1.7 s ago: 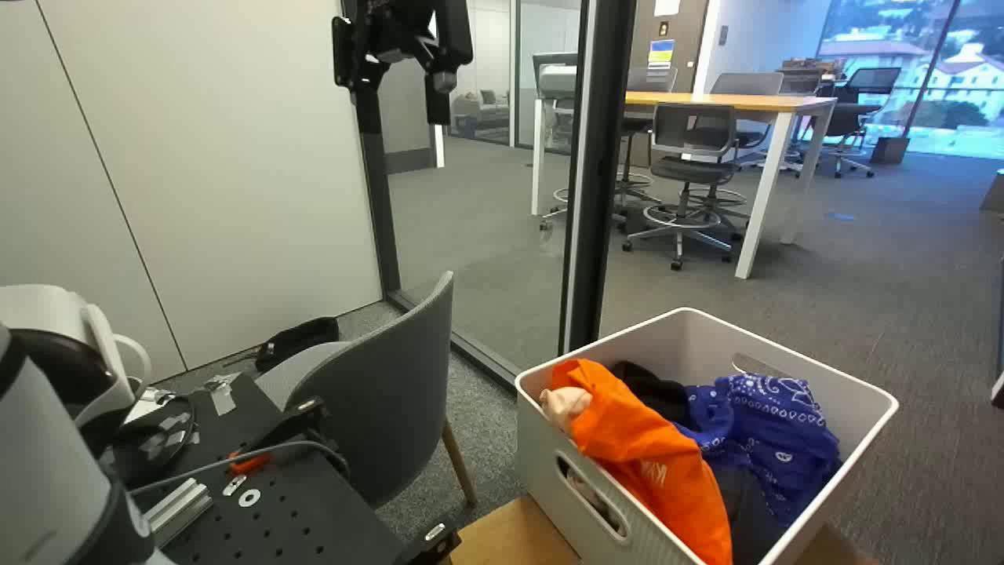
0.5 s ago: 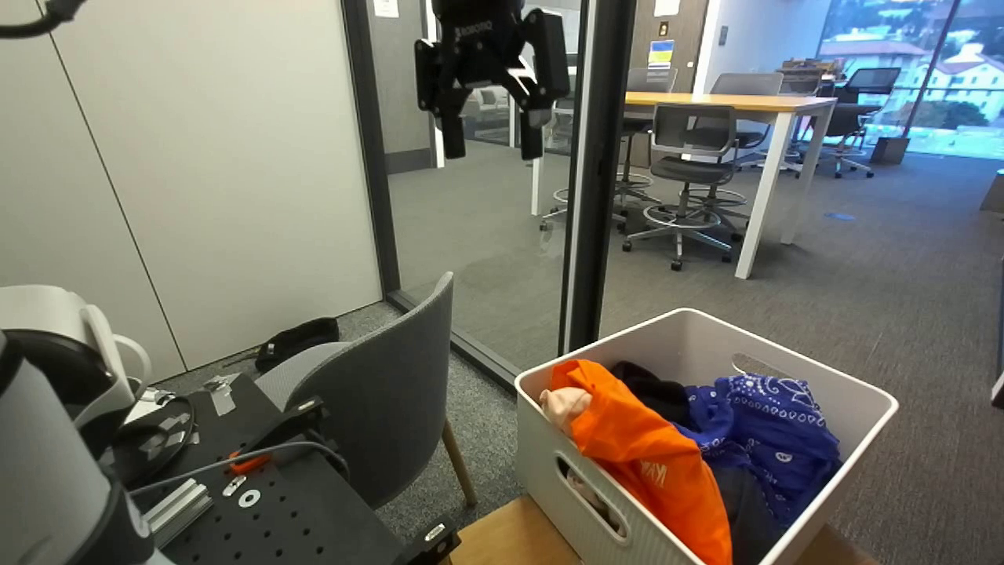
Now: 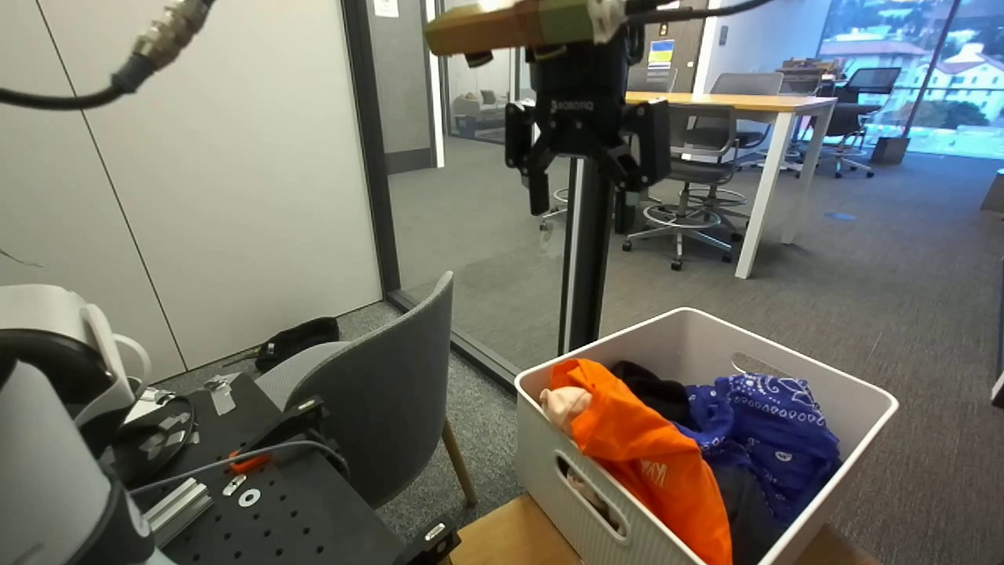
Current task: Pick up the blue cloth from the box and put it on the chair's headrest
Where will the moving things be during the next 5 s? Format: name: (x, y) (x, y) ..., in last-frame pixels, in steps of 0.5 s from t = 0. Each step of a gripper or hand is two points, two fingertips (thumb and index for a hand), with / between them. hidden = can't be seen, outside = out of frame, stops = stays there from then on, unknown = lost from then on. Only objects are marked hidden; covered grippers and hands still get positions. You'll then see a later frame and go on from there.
human hand holding a controller: outside outside (69, 217)/(118, 204) (107, 238)/(153, 225) (118, 253)/(164, 239) (119, 250)/(165, 237) (117, 250)/(164, 239) (116, 251)/(163, 241) (111, 251)/(161, 242) (96, 248)/(149, 240) (8, 199)/(34, 195)
gripper: (622, 229)/(543, 214) (688, 305)/(616, 279) (724, 372)/(663, 337) (764, 415)/(708, 374) (787, 440)/(735, 396) (792, 450)/(742, 404) (796, 447)/(747, 402) (797, 448)/(748, 402) (784, 443)/(757, 417) (769, 434)/(768, 432) (739, 425)/(737, 422)

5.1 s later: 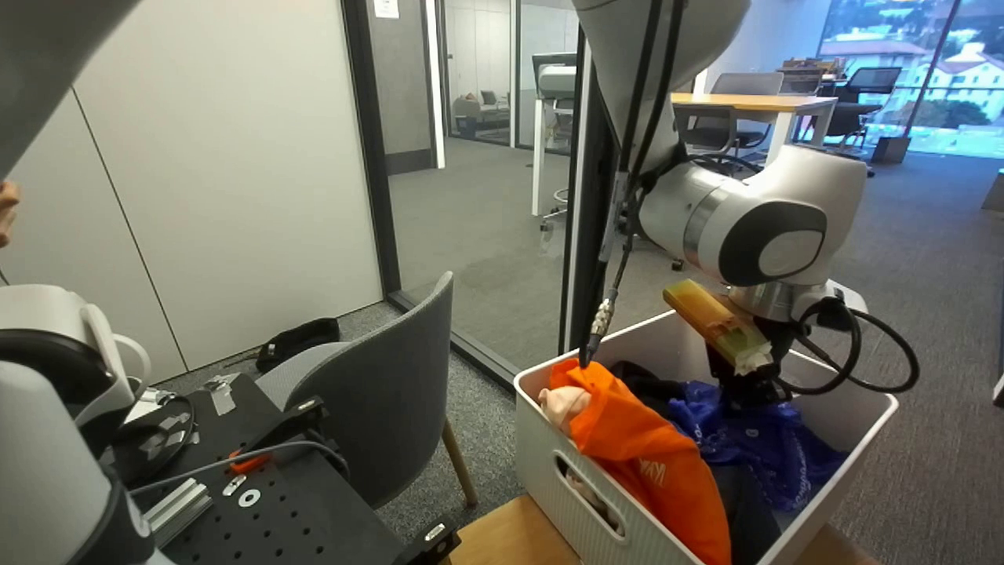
blue patterned bandana: (753, 439) (698, 379) (619, 311) (535, 242) (424, 220) (376, 238) (370, 270) (363, 291) (367, 299) (376, 310) (391, 323)
gripper: (729, 418)/(727, 416) (643, 333)/(641, 331) (575, 226)/(572, 224) (474, 106)/(470, 104) (373, 68)/(368, 66) (341, 92)/(337, 90) (324, 143)/(320, 141) (309, 188)/(306, 185) (316, 202)/(312, 199) (341, 218)/(336, 215) (373, 255)/(369, 252)

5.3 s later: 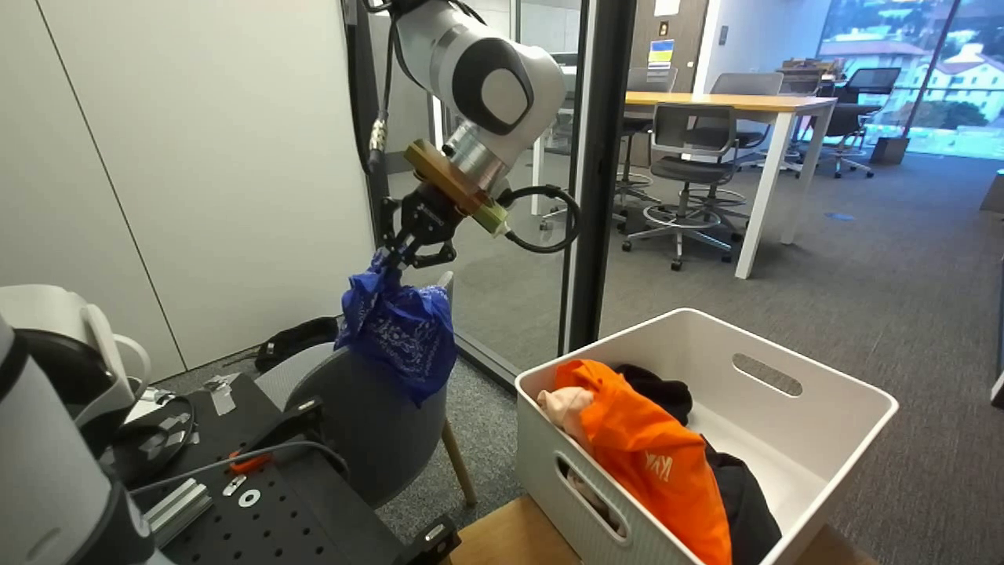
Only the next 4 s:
gripper: (384, 280)/(380, 277) (400, 321)/(396, 317) (418, 331)/(414, 327) (445, 341)/(416, 314) (478, 325)/(429, 285) (480, 260)/(423, 225) (460, 161)/(400, 140) (343, 17)/(293, 23) (284, 20)/(246, 20)

